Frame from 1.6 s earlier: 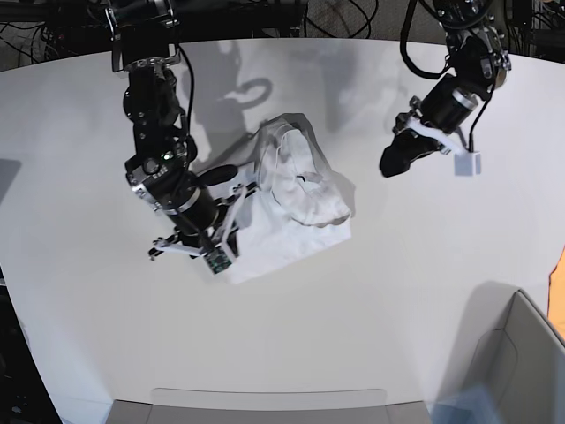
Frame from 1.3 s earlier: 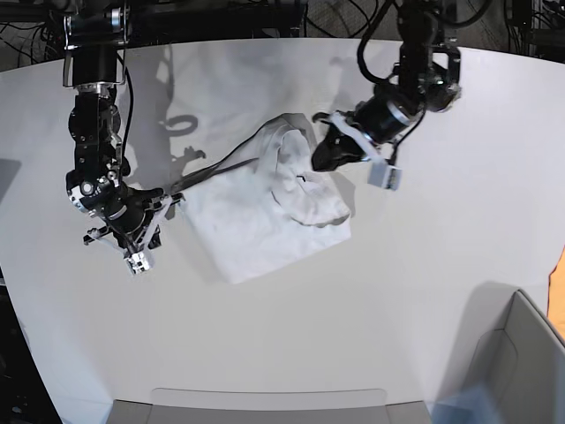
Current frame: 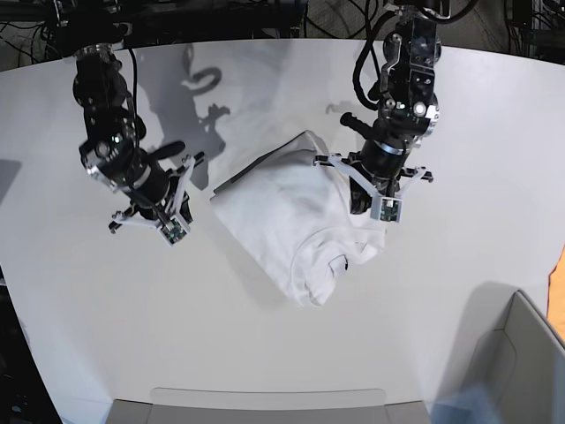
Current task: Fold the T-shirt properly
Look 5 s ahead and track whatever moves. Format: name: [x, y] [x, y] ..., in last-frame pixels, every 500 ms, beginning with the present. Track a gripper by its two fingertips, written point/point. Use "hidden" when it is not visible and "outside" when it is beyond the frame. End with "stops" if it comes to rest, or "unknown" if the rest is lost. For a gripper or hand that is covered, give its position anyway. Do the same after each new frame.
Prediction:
white T-shirt: [300, 216] [319, 222] [339, 228] [343, 229] [392, 226] [453, 223] stops
robot's left gripper: [329, 201]/[328, 200] [249, 131]/[248, 130] [327, 193]/[326, 193] [311, 234]/[310, 234] [378, 229]/[377, 229] [431, 266]/[430, 266] [425, 137]/[423, 137] [406, 9]/[405, 9] outside outside outside
robot's right gripper: [176, 222]/[176, 222] [202, 233]/[202, 233] [188, 202]/[188, 203] [143, 162]/[143, 162] [145, 154]/[145, 154] [144, 172]/[144, 172] [162, 100]/[161, 100] outside outside outside outside

